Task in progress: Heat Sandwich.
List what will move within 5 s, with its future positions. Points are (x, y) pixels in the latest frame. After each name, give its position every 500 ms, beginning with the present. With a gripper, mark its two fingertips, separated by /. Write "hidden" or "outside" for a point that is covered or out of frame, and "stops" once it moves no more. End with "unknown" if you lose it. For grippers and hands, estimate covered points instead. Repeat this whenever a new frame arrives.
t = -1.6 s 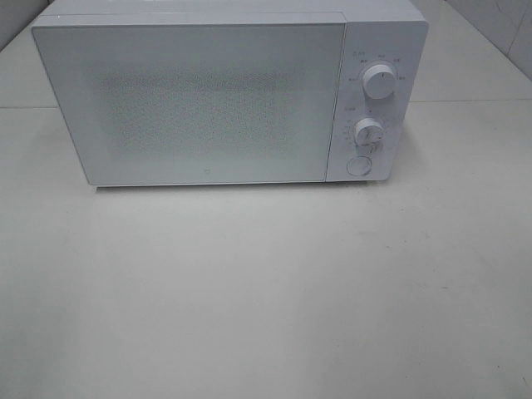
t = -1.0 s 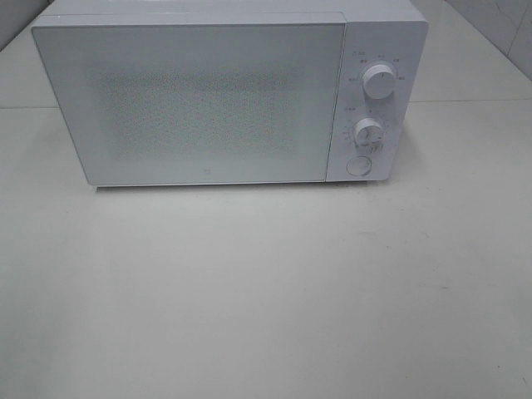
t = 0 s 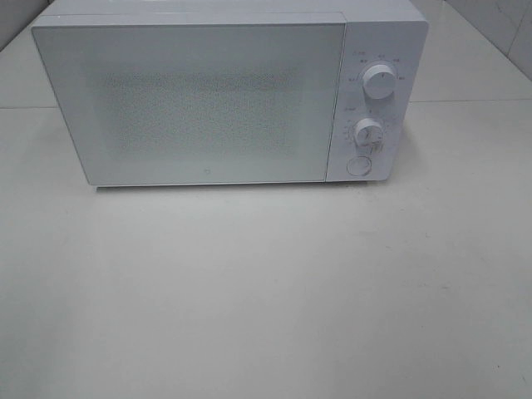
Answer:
black robot gripper: outside outside outside (499, 81)/(503, 70) (446, 93)/(451, 81) (410, 129)/(417, 121) (375, 165)/(383, 162) (361, 181)/(370, 178) (367, 190)/(374, 181) (377, 199)/(382, 183) (386, 205)/(389, 185)

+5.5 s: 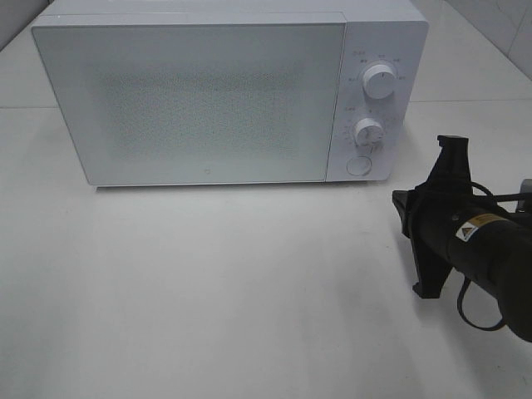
white microwave door: (198, 102) (198, 102) (198, 102) (198, 102) (198, 102) (192, 113) (163, 159) (128, 180) (121, 185) stops
black robot gripper: (393, 199)/(394, 193) (371, 187)/(372, 181) (359, 176)/(360, 170) (357, 171)/(357, 165) (356, 171)/(357, 165) (354, 168)/(355, 163) (353, 167)/(354, 162) (353, 169)/(354, 163) (357, 179)/(358, 173) (361, 192)/(362, 187) (364, 207)/(364, 201)

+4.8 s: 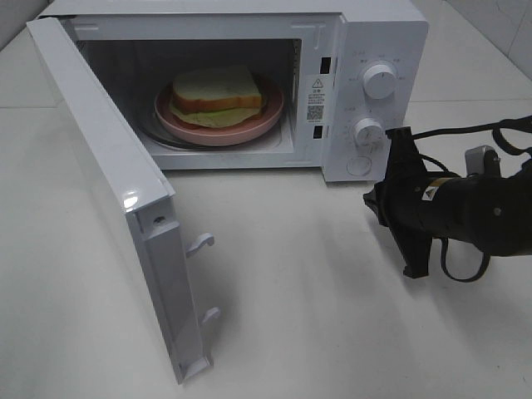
black robot gripper: (364, 200)/(365, 195) (363, 208)/(363, 203) (362, 204)/(364, 199) (352, 214)/(350, 206) (358, 229)/(352, 213) (381, 254)/(360, 189) (361, 228)/(339, 163) (329, 188)/(312, 139) (288, 163)/(278, 123) (262, 163)/(256, 122) (243, 161)/(242, 121)

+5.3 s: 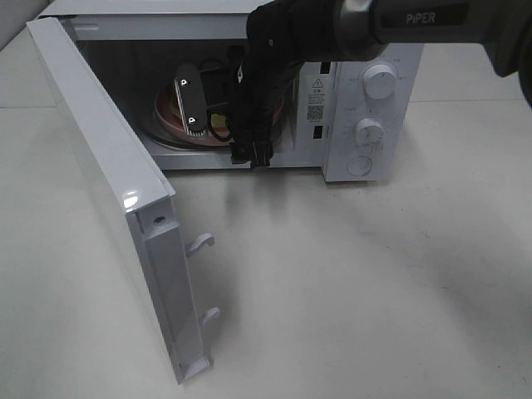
pink plate: (219, 110) (219, 110) (221, 110) (224, 113) (221, 121) (215, 130) (215, 136) (226, 141) (251, 154) (282, 171) (324, 188)
sandwich: (217, 97) (217, 97) (218, 98) (221, 101) (217, 109) (210, 116) (209, 119) (220, 123) (247, 136) (281, 152) (326, 167)
black robot gripper: (233, 158)/(235, 121) (232, 150)/(235, 120) (233, 143)/(236, 122) (239, 140)/(240, 131) (246, 147)/(247, 137) (250, 153)/(252, 144) (259, 156)/(261, 147) (277, 159)/(278, 150) (306, 174)/(308, 164) (343, 192)/(346, 182) (394, 211)/(397, 199)

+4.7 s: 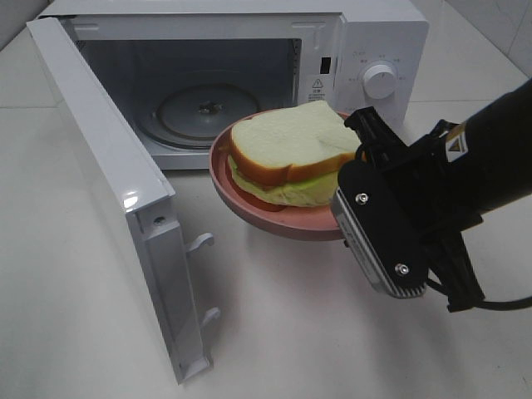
pink plate: (294, 175) (339, 194) (405, 213) (485, 193) (528, 175) (530, 175) (530, 192) hidden hidden hidden hidden
sandwich: (294, 155) (343, 173) (407, 190) (490, 173) (530, 157) hidden hidden hidden hidden hidden hidden
black robot gripper: (358, 197)/(361, 186) (412, 218)/(415, 206) (485, 237)/(489, 224) outside outside (529, 209)/(530, 200) (519, 213)/(522, 203) outside outside outside outside

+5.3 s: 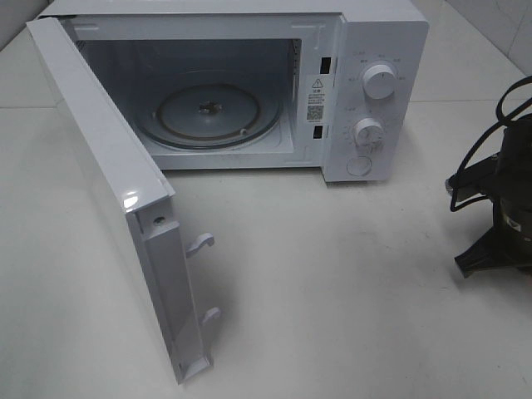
black robot gripper: (528, 268)/(530, 259) (525, 273)/(530, 262) (511, 267)/(530, 253) outside outside outside outside outside outside outside outside

